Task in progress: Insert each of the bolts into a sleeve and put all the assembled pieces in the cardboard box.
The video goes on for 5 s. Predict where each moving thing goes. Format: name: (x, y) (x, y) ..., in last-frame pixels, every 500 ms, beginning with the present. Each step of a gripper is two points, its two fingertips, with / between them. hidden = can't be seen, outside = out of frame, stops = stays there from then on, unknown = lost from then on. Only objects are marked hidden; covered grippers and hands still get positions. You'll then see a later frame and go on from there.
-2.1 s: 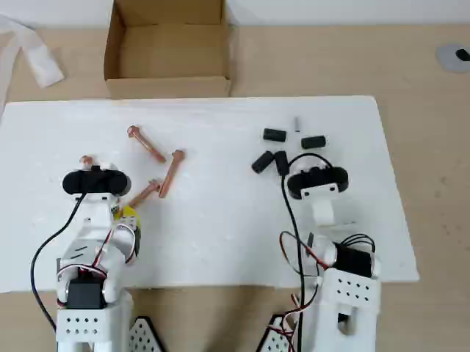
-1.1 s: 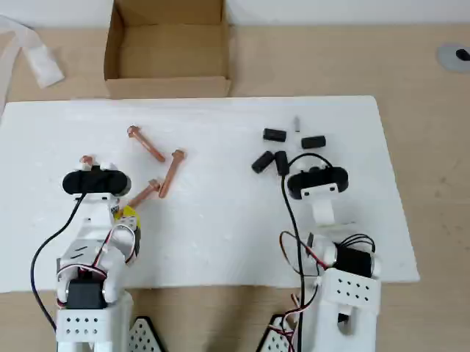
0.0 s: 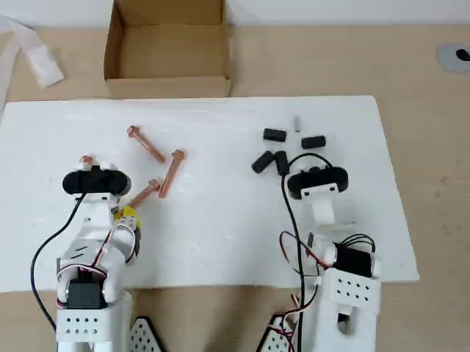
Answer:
left gripper: (112, 208)/(122, 206) (112, 208)/(122, 206) (112, 208)/(122, 206) (109, 208)/(119, 206) (85, 197)/(95, 192) (79, 171)/(100, 160) (75, 171)/(96, 146) (103, 167)/(126, 142) (135, 152)/(161, 127) (134, 145)/(157, 117) (127, 146)/(149, 119)
right gripper: (311, 207)/(322, 205) (311, 207)/(322, 205) (311, 207)/(322, 205) (309, 206)/(319, 205) (304, 198)/(314, 196) (305, 196)/(317, 192) (297, 197)/(316, 188) (285, 198)/(310, 184) (292, 195)/(321, 181) (300, 193)/(329, 180) (300, 193)/(330, 180)

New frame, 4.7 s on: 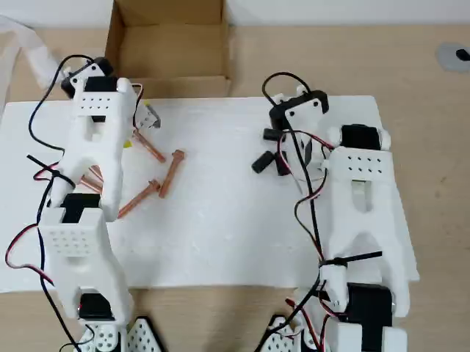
copper bolt: (146, 144) (146, 144) (146, 144) (143, 147) (140, 150) hidden hidden hidden (109, 176) stops
left gripper: (127, 144)/(150, 117) (127, 146)/(149, 120) (129, 146)/(147, 126) (131, 146)/(143, 135) (130, 145)/(140, 139) (126, 142)/(138, 137) (121, 143)/(135, 139) (111, 161)/(126, 157) (103, 176)/(119, 172) stops
right gripper: (300, 193)/(330, 180) (300, 193)/(330, 180) (300, 193)/(330, 180) (300, 193)/(330, 180) (293, 190)/(323, 179) (273, 183)/(305, 175) (256, 174)/(289, 170) (248, 162)/(281, 162) (242, 154)/(276, 157) (245, 159)/(277, 159) (248, 164)/(279, 161)

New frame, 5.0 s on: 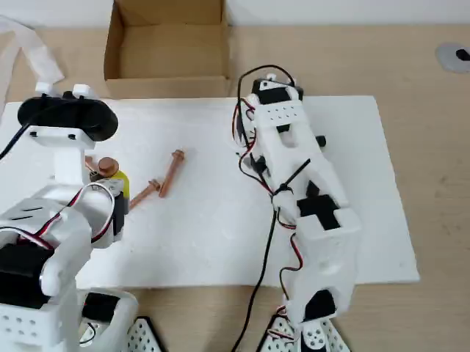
copper bolt: (109, 176) (109, 176) (107, 177) (85, 187) (57, 199) hidden (87, 149) (123, 149) (169, 149) (173, 162) (177, 166)
black sleeve: (262, 161) (265, 163) (263, 164) (247, 163) hidden (276, 134) (249, 160) (226, 179) (205, 196) (199, 198) (198, 199)
left gripper: (103, 176)/(119, 172) (103, 176)/(119, 172) (100, 177)/(117, 173) (77, 186)/(95, 179) (48, 193)/(64, 187) (57, 179)/(72, 173) (79, 147)/(97, 141) (120, 141)/(139, 136) (166, 141)/(187, 137) (169, 154)/(190, 151) (173, 159)/(192, 156)
right gripper: (248, 164)/(279, 161) (255, 165)/(278, 161) (255, 165)/(272, 161) (241, 154)/(257, 150) (251, 138)/(268, 132) (266, 138)/(286, 131) (237, 167)/(258, 160) (215, 186)/(235, 176) (195, 203)/(212, 189) (189, 205)/(207, 191) (189, 207)/(206, 191)

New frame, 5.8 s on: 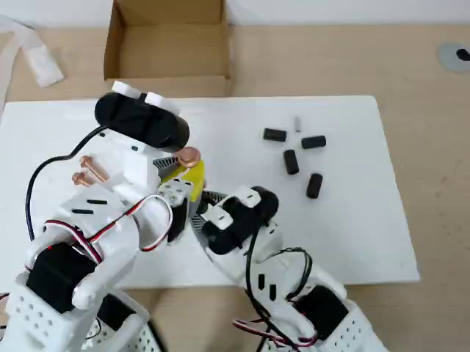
copper bolt: (188, 168) (186, 172) (184, 175) (185, 175) (188, 179) (194, 186) (203, 190) hidden hidden hidden hidden
left gripper: (182, 162)/(201, 161) (177, 166)/(196, 165) (173, 169)/(192, 168) (174, 170)/(193, 168) (177, 175)/(196, 173) (183, 186)/(208, 189) (178, 189)/(210, 197) (141, 177)/(168, 184) (87, 158)/(103, 160) (77, 160)/(91, 160) (78, 167)/(93, 167)
right gripper: (191, 209)/(206, 192) (191, 209)/(207, 192) (190, 209)/(207, 192) (191, 209)/(207, 193) (191, 210)/(207, 193) (190, 209)/(207, 192) (198, 207)/(214, 189) (199, 167)/(215, 153) (192, 103)/(208, 95) (192, 86)/(209, 80) (195, 80)/(212, 75)

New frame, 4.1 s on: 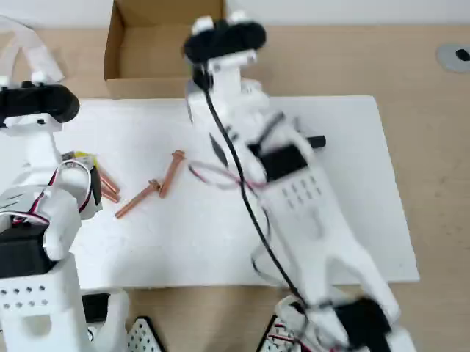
left gripper: (76, 154)/(90, 155) (77, 161)/(92, 162) (78, 169)/(93, 168) (81, 175)/(98, 174) (83, 178)/(110, 174) (76, 180)/(100, 165) (74, 181)/(91, 155) (78, 181)/(95, 149) (89, 182)/(109, 150) (92, 179)/(109, 153) (95, 171)/(107, 162)
right gripper: (190, 90)/(206, 84) (193, 85)/(209, 79) (196, 79)/(213, 75) (198, 77)/(216, 73) (200, 78)/(221, 73) (207, 80)/(230, 73) (212, 82)/(235, 75) (214, 83)/(236, 76) (215, 83)/(237, 77) (219, 84)/(243, 78) (224, 87)/(248, 81)

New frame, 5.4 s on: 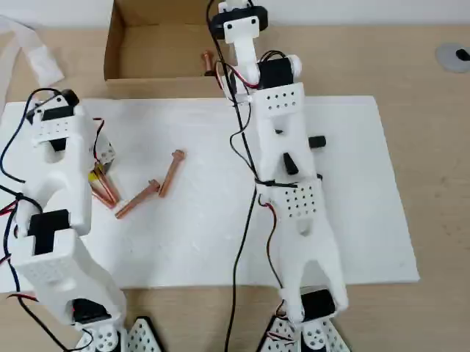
copper bolt: (104, 182) (99, 169) (119, 163) hidden (114, 177) (113, 179) (112, 180) (111, 181) (110, 182) (108, 189) (108, 188)
black sleeve: (292, 161) (292, 161) (292, 161) (292, 161) (292, 161) (292, 161) (293, 159) (294, 156) (296, 153) (299, 140) (297, 176)
left gripper: (92, 177)/(102, 169) (89, 159)/(100, 154) (112, 149)/(125, 147) (115, 159)/(129, 156) (110, 174)/(126, 171) (107, 179)/(123, 176) (106, 180)/(122, 177) (105, 182)/(121, 178) (104, 183)/(120, 179) (102, 190)/(119, 187) (102, 189)/(118, 186)
right gripper: (226, 88)/(250, 82) (234, 87)/(258, 81) (267, 89)/(293, 86) (273, 138)/(302, 132) (279, 161)/(308, 153) (280, 164)/(308, 156) (281, 163)/(306, 156) (285, 159)/(306, 153) (288, 155)/(306, 151) (291, 147)/(309, 141) (289, 186)/(308, 178)

